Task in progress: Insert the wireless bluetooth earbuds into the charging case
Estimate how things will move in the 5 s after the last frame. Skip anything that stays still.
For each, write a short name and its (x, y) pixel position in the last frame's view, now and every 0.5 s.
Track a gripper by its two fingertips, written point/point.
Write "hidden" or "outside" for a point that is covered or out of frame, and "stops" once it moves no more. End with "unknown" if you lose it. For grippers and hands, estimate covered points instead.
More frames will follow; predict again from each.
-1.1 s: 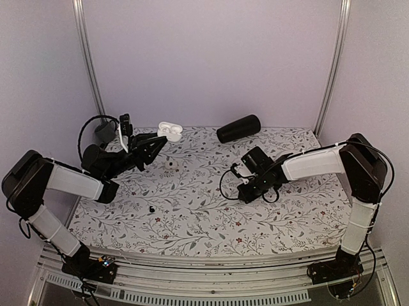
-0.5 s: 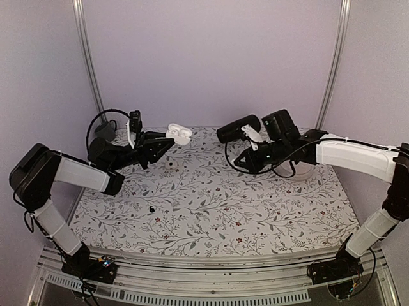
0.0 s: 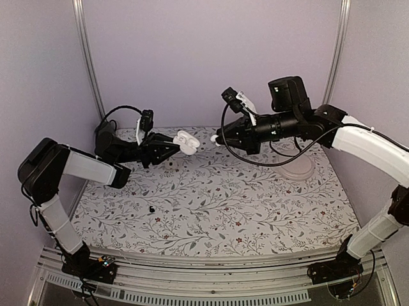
white charging case: (187, 143) (192, 147) (194, 149) (194, 146) (191, 144) (189, 141) (189, 141) (189, 141) (188, 138) (188, 131) (188, 124)
white earbud: (215, 140) (205, 150) (202, 151) (200, 147) (197, 145) (195, 143) (193, 143) (193, 144) (192, 141) (192, 135) (191, 128)
robot's left gripper: (182, 145)/(180, 148) (188, 149)/(186, 152) (190, 150)/(188, 154) (190, 147)/(188, 151) (188, 145)/(187, 149) (187, 144)/(186, 148) (186, 142)/(185, 146) (184, 141)/(184, 146) (184, 138)/(184, 141) (182, 131)/(182, 133) (183, 124)/(182, 126)
robot's right gripper: (217, 141)/(217, 140) (203, 151)/(203, 151) (201, 152)/(201, 151) (202, 149)/(202, 148) (199, 147)/(200, 146) (198, 147)/(199, 145) (196, 145)/(197, 144) (194, 151)/(195, 150) (193, 150)/(196, 147) (197, 148)/(202, 144) (215, 122)/(221, 121)

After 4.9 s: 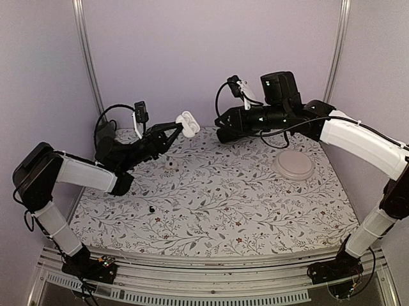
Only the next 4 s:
white charging case: (188, 124) (190, 124) (193, 127) (212, 164) (211, 177) stops
robot's left gripper: (182, 124)/(182, 126) (186, 123)/(185, 125) (188, 122)/(187, 123) (208, 162)/(211, 161) (205, 172)/(212, 170) (188, 157)/(203, 156) (136, 146)/(155, 145) (92, 156)/(115, 153) (88, 164)/(110, 163)
robot's right gripper: (215, 123)/(221, 122) (199, 124)/(203, 124) (211, 121)/(215, 121) (243, 149)/(249, 150) (252, 153)/(260, 154) (268, 142)/(288, 147) (314, 157)/(336, 163) (315, 158)/(336, 160) (315, 155)/(337, 158)

